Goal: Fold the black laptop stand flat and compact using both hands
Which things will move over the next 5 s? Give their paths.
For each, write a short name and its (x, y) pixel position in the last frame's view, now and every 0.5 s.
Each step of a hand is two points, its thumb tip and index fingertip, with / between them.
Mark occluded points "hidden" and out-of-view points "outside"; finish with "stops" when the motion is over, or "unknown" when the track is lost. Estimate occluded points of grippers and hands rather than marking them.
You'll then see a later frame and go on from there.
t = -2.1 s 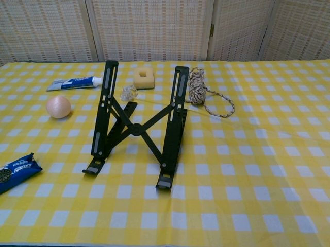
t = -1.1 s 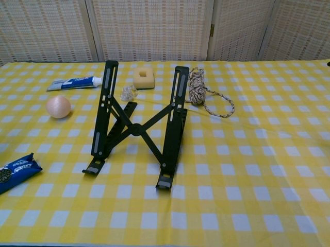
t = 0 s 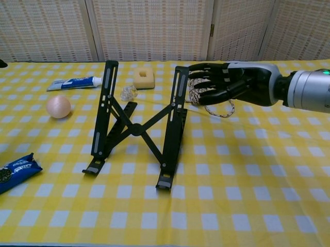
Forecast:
black laptop stand: (138, 126) (137, 127) (132, 132) (129, 139) (128, 143) (127, 143) (126, 144) (125, 144) (126, 144) (128, 146) (129, 146)
left robot hand: (0, 121)/(7, 65) (9, 128)/(29, 71) (35, 144)/(63, 88) (64, 158)/(90, 110) (81, 159)/(104, 124) (85, 157)/(105, 128) (84, 155)/(102, 130) (83, 155)/(99, 131) (84, 156)/(99, 133) (86, 157)/(101, 136) (87, 158)/(102, 138)
right robot hand: (199, 101)/(188, 68) (179, 93)/(167, 67) (181, 107)/(151, 69) (194, 132)/(146, 80) (198, 145)/(149, 88) (196, 149)/(148, 92) (194, 153)/(147, 96) (193, 154)/(146, 98) (189, 153)/(145, 97) (181, 150)/(143, 99) (177, 147)/(150, 111)

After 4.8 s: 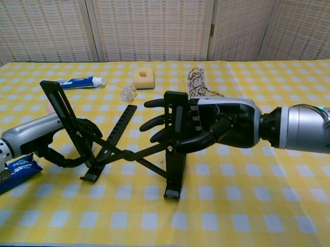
black laptop stand: (129, 146) (130, 147) (131, 148) (130, 150) (129, 149) (129, 146) (139, 148) (143, 149) stops
left robot hand: (87, 158)/(102, 137) (88, 159)/(103, 139) (89, 160)/(105, 140) (86, 161)/(104, 135) (76, 158)/(98, 108) (61, 143)/(84, 90) (62, 128)/(86, 79) (83, 123)/(111, 80) (105, 122)/(134, 84) (112, 122)/(140, 86) (113, 124)/(141, 88)
right robot hand: (175, 149)/(144, 104) (180, 146)/(159, 122) (184, 154)/(160, 133) (181, 168)/(155, 130) (170, 177)/(139, 114) (157, 142)/(142, 82) (187, 98)/(180, 35) (216, 111)/(193, 47) (226, 139)/(186, 81) (213, 146)/(178, 104) (202, 150)/(172, 118)

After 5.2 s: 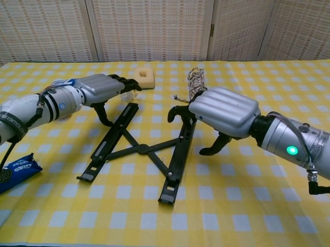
black laptop stand: (143, 149) (145, 152) (148, 154) (149, 155) (147, 157) stops
left robot hand: (113, 125)/(141, 90) (114, 129)/(143, 93) (114, 132)/(142, 95) (114, 135)/(142, 99) (120, 142)/(147, 104) (127, 147)/(153, 109) (105, 128)/(130, 82) (86, 120)/(109, 73) (77, 118)/(98, 71) (74, 117)/(94, 71) (74, 118)/(94, 71)
right robot hand: (200, 152)/(170, 121) (198, 162)/(167, 133) (195, 165)/(164, 140) (190, 166)/(166, 146) (181, 166)/(156, 148) (176, 167)/(150, 147) (180, 175)/(126, 142) (185, 171)/(124, 148) (183, 173)/(122, 157) (179, 174)/(117, 157) (173, 171)/(117, 156)

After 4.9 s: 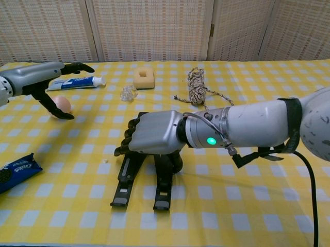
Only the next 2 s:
left robot hand: (74, 118)/(94, 71) (74, 118)/(94, 72) (69, 116)/(90, 68) (46, 103)/(64, 53) outside
right robot hand: (174, 171)/(115, 155) (169, 170)/(124, 157) (173, 160)/(139, 143) (212, 127)/(172, 81) outside

